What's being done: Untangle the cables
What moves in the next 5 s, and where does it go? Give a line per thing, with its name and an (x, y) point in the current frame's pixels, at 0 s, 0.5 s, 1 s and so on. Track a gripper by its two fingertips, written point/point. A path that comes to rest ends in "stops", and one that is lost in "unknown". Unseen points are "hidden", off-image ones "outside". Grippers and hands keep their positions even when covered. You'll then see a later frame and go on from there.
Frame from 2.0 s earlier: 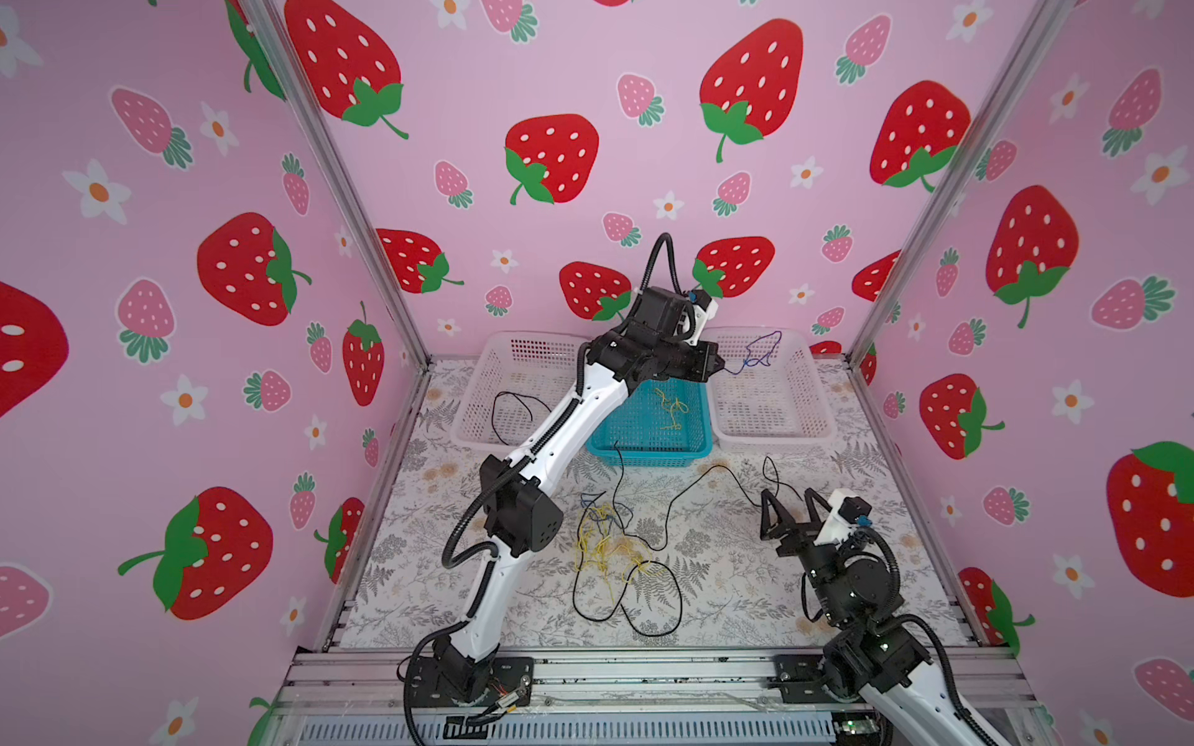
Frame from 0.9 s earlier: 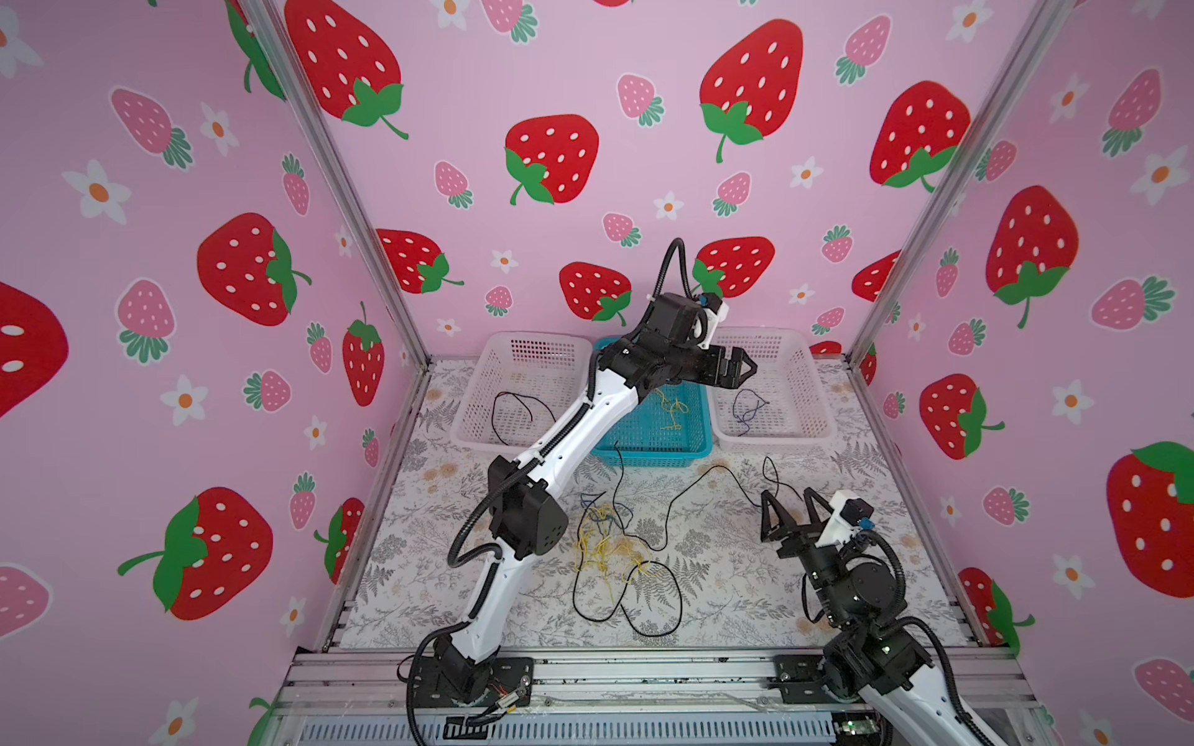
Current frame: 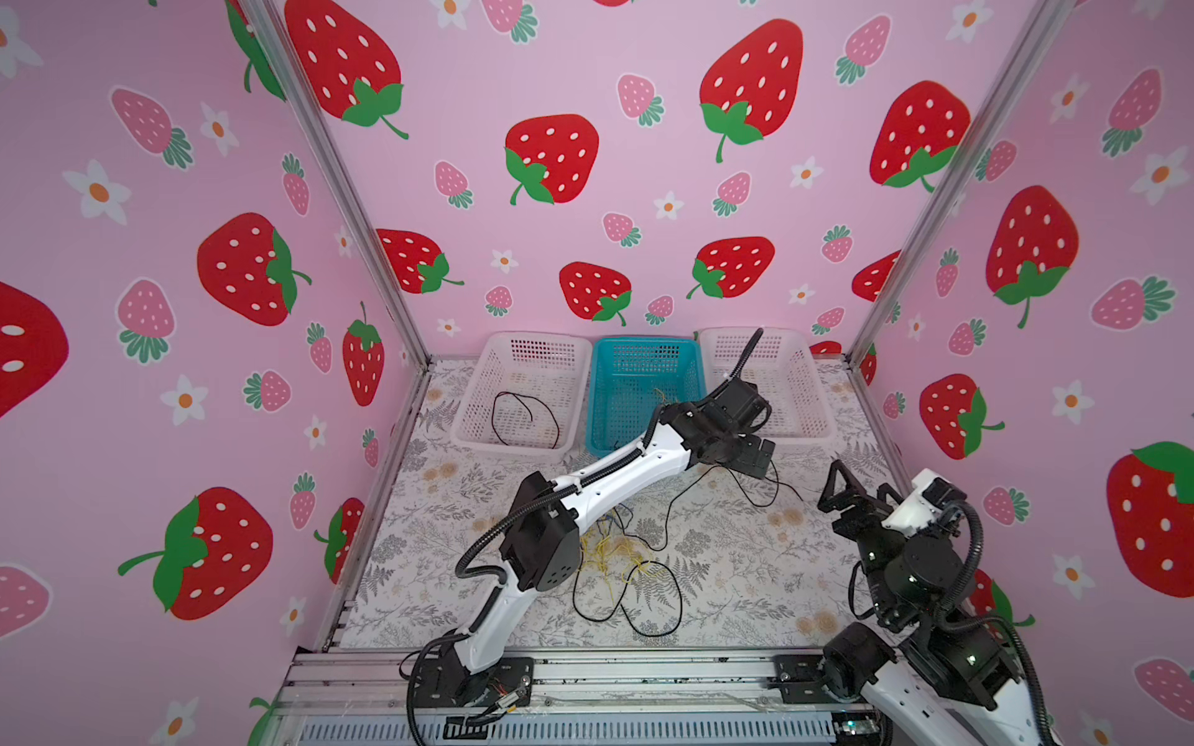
long black cable: (687, 496) (687, 496) (687, 496) (687, 496) (681, 492) (640, 436) (580, 367) (532, 355) (536, 381) (541, 407) (550, 418)
robot's left gripper: (721, 445)/(768, 462) (750, 467)/(794, 483) (752, 477)/(783, 490) (762, 477)/(764, 477) (757, 453)/(759, 454) (676, 353)/(678, 354) (528, 259)/(530, 259) (468, 208)/(470, 208) (436, 236)/(438, 236) (489, 307)/(490, 306) (533, 366)/(534, 366)
robot's right gripper: (836, 462)/(881, 485) (853, 466)/(900, 489) (852, 467)/(900, 488) (852, 468)/(899, 487) (852, 468)/(900, 487) (848, 464)/(895, 482) (822, 455)/(869, 469) (803, 449)/(848, 461) (789, 450)/(834, 458) (774, 451)/(817, 458) (771, 455)/(811, 461)

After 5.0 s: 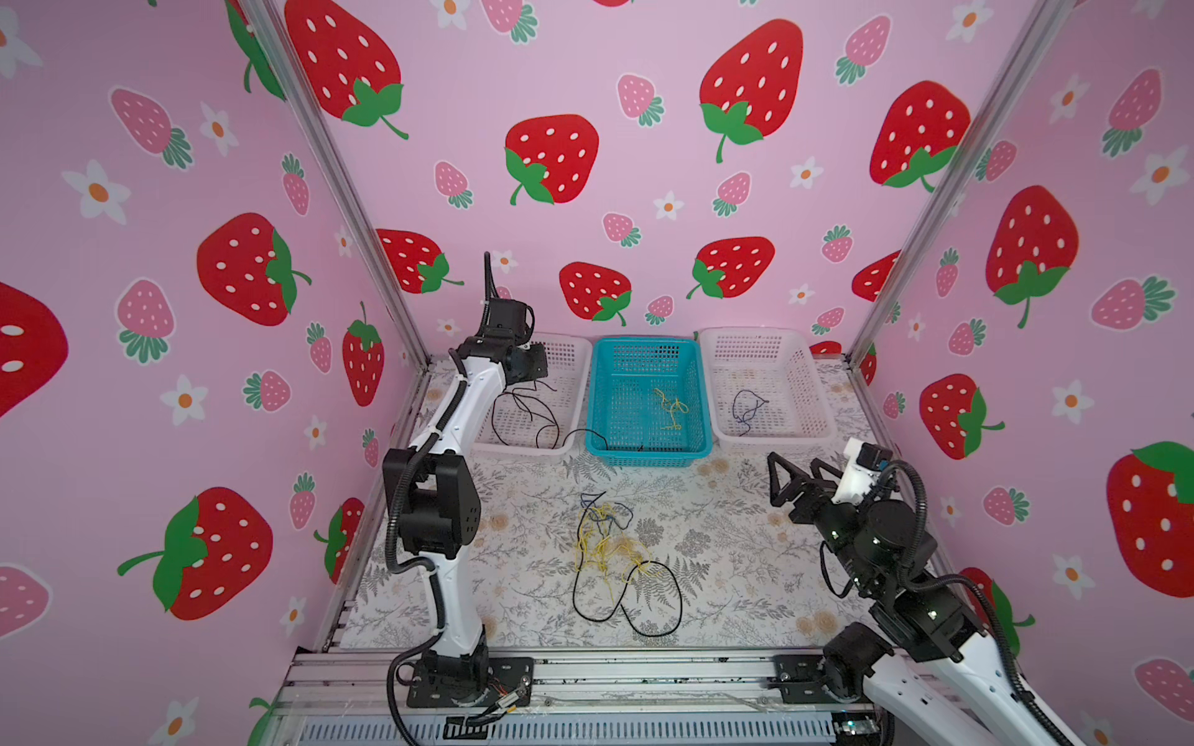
long black cable: (550, 418) (554, 423) (559, 433) (560, 435) (560, 434) (558, 427) (552, 398) (525, 374) (526, 389) stops
robot's left gripper: (533, 366)/(534, 366) (520, 387)/(554, 382) (519, 429)/(559, 422) (523, 438)/(549, 433) (531, 436)/(538, 434) (533, 430)/(535, 430) (517, 392)/(519, 391) (490, 357)/(491, 356) (490, 386)/(491, 385) (504, 420)/(511, 416) (480, 395)/(504, 385)
robot's right gripper: (771, 455)/(811, 461) (770, 457)/(810, 463) (751, 465)/(791, 467) (748, 468)/(787, 468) (752, 468)/(790, 467) (756, 468)/(795, 467) (756, 468)/(796, 467) (753, 468)/(793, 468) (748, 467)/(787, 466) (740, 471)/(778, 469) (735, 474)/(772, 472)

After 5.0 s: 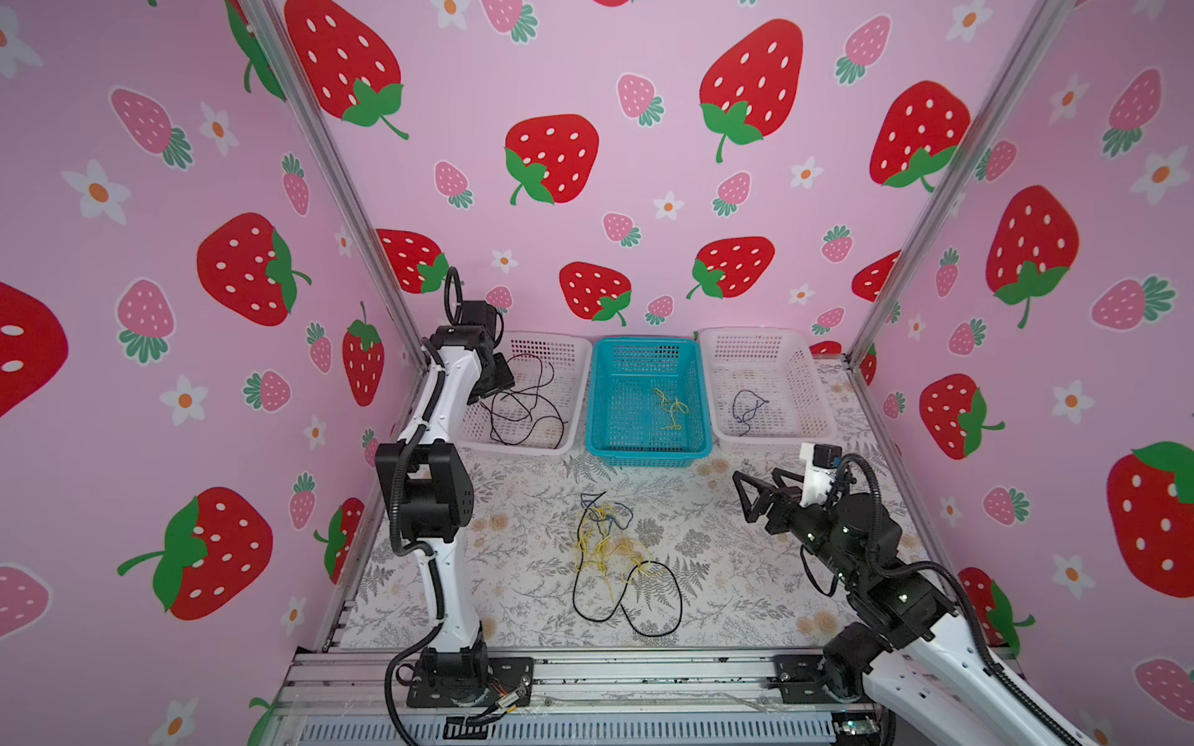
long black cable: (625, 578) (625, 578) (625, 578) (625, 578) (625, 578) (626, 570) (628, 560) (631, 552) (638, 546) (644, 535) (640, 504)
thin yellow cable: (603, 541) (603, 541) (603, 541) (603, 541) (603, 541) (606, 527) (610, 510) (616, 498) (625, 495) (644, 489) (687, 492)
thin yellow cable: (612, 550) (612, 550) (612, 550) (612, 550) (612, 550) (618, 533) (625, 512) (632, 498) (641, 495) (660, 487) (698, 492)
thin blue cable: (606, 513) (606, 513) (606, 513) (606, 513) (606, 513) (601, 500) (595, 485) (595, 477) (604, 482) (627, 477) (694, 463)
robot's left gripper: (480, 395)/(504, 385) (483, 395)/(530, 377) (495, 468)/(542, 458) (505, 490)/(550, 480) (509, 492)/(553, 482) (514, 494)/(557, 484) (531, 495)/(571, 487) (562, 504)/(587, 494) (590, 503)/(596, 499) (590, 504)/(591, 504) (569, 495)/(570, 495)
robot's right gripper: (735, 474)/(772, 472) (702, 495)/(736, 486) (652, 570)/(676, 550) (642, 570)/(656, 561) (632, 551)/(639, 547) (639, 534)/(640, 533) (660, 481)/(661, 479) (661, 477)/(662, 475) (658, 478)/(659, 477) (704, 455)/(706, 455) (750, 476)/(751, 476)

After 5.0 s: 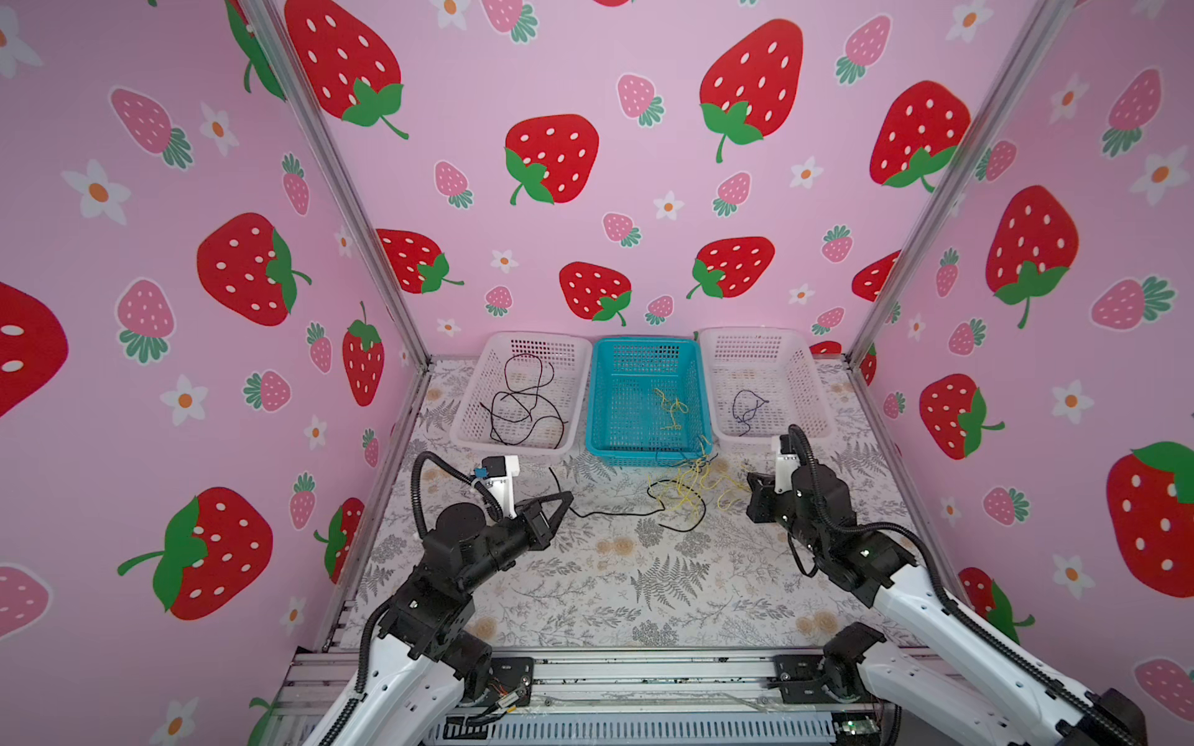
long black cable: (640, 504) (586, 466) (572, 401) (513, 358) (520, 343) (531, 344) (507, 370) (518, 390) (517, 408) stops
thin yellow cable: (687, 492) (692, 513) (684, 507) (679, 504) (679, 504) (679, 504) (672, 509) (660, 517) stops
thin yellow cable: (698, 492) (703, 517) (696, 510) (690, 509) (690, 509) (690, 509) (682, 514) stops
thin blue cable: (694, 463) (700, 492) (701, 492) (701, 492) (700, 492) (698, 490) (689, 493) (674, 498) stops
robot's left gripper: (569, 495)/(570, 495) (513, 410)/(514, 411) (493, 284)/(495, 285) (447, 213)/(450, 214) (509, 206)/(512, 206) (502, 202)/(505, 203) (505, 272)/(507, 272) (513, 327)/(515, 326) (518, 376)/(533, 368) (498, 378)/(537, 360) (478, 373)/(523, 357)
robot's right gripper: (750, 476)/(751, 476) (745, 505)/(747, 505) (742, 511)/(743, 511) (736, 518)/(737, 518) (731, 516)/(732, 516) (730, 511)/(731, 511) (719, 517)/(720, 517) (711, 516)/(712, 516) stops

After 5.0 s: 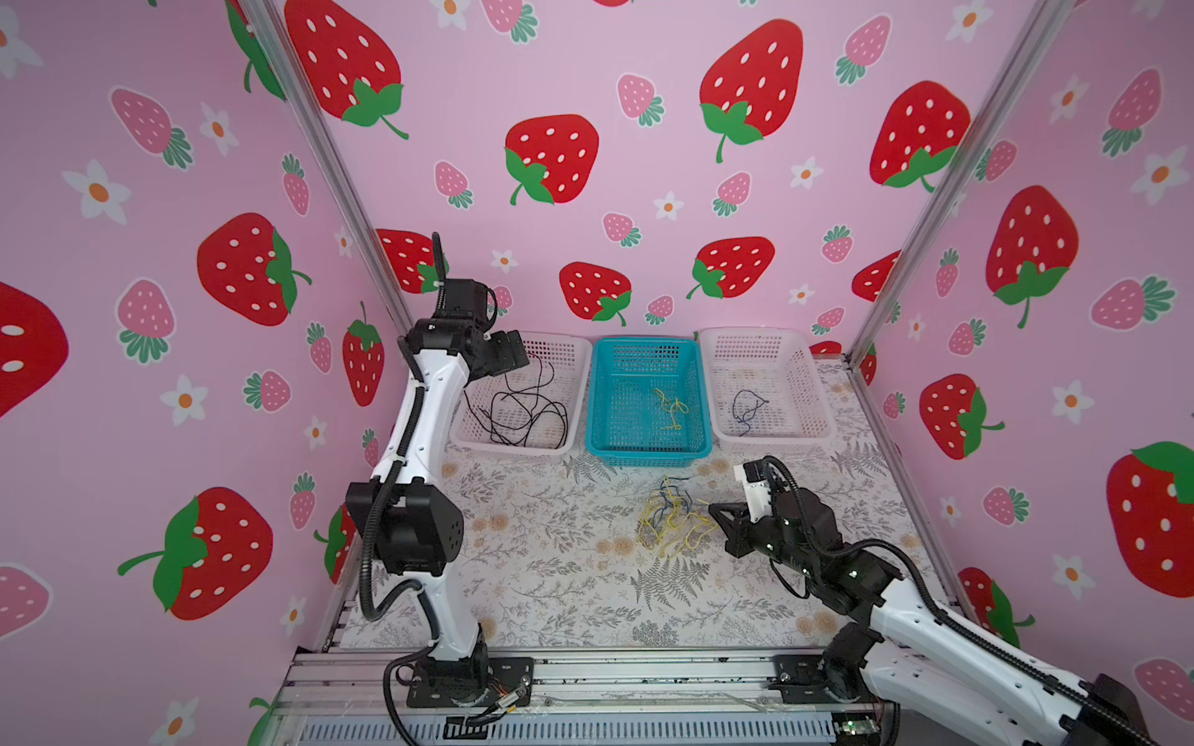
thin yellow cable: (660, 517) (659, 510) (656, 504) (650, 499) (648, 504) (644, 514) (640, 517) (638, 513) (632, 505) (620, 519) (611, 489)
thin yellow cable: (677, 520) (678, 515) (678, 509) (676, 504) (674, 508) (672, 520) (668, 524) (668, 522) (660, 522) (650, 542) (648, 550)
thin blue cable: (672, 498) (663, 497) (657, 496) (654, 494) (649, 494) (640, 509) (632, 518) (632, 522) (627, 530) (628, 576) (623, 565)
robot's left gripper: (478, 373)/(523, 357) (584, 462)/(617, 454) (622, 514)/(647, 519) (629, 532)/(656, 542) (608, 521)/(639, 539) (617, 524)/(647, 547) (619, 524)/(643, 541) (630, 535)/(636, 539) (617, 538)/(619, 539) (576, 521)/(577, 523) (542, 490)/(543, 491)
robot's right gripper: (709, 509)/(710, 509) (706, 501)/(708, 500) (711, 487)/(711, 487) (711, 484)/(712, 483) (708, 486)/(708, 485) (701, 496)/(702, 495) (698, 502)/(699, 501) (698, 502)/(699, 501) (709, 492)/(710, 491) (717, 517)/(718, 517) (724, 529)/(726, 529)

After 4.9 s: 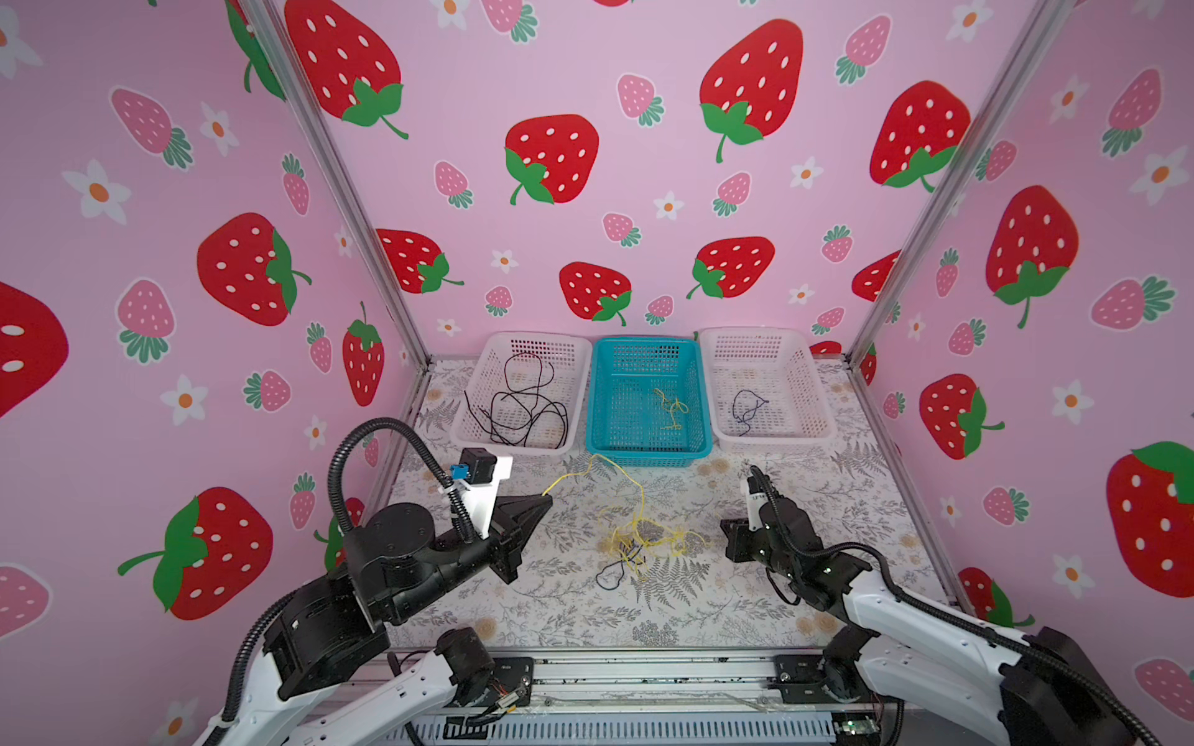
thin yellow cable: (608, 490) (624, 481) (631, 461) (633, 435) (634, 408) stops
thin yellow cable: (651, 543) (634, 581) (627, 597) (627, 597) (627, 597) (627, 597) (627, 597) (625, 597) (638, 578) (667, 531) (671, 514)
thin blue cable: (623, 561) (621, 579) (619, 586) (619, 586) (619, 586) (619, 586) (619, 586) (619, 586) (644, 576) (664, 548) (663, 533)
robot's left gripper: (550, 499)/(552, 500) (567, 479)/(568, 480) (630, 420)/(632, 420) (632, 390)/(634, 391) (632, 379)/(658, 386) (594, 389)/(641, 395) (564, 475)/(611, 477) (554, 515)/(598, 513) (567, 525)/(605, 523) (597, 528)/(626, 531) (618, 537)/(638, 547)
robot's right gripper: (722, 523)/(724, 523) (709, 518)/(720, 513) (714, 507)/(736, 498) (719, 507)/(742, 497) (708, 516)/(728, 504) (676, 576)/(690, 561) (652, 611)/(664, 600) (644, 582)/(645, 581) (657, 517)/(658, 516) (675, 459)/(676, 458) (683, 446)/(684, 444)

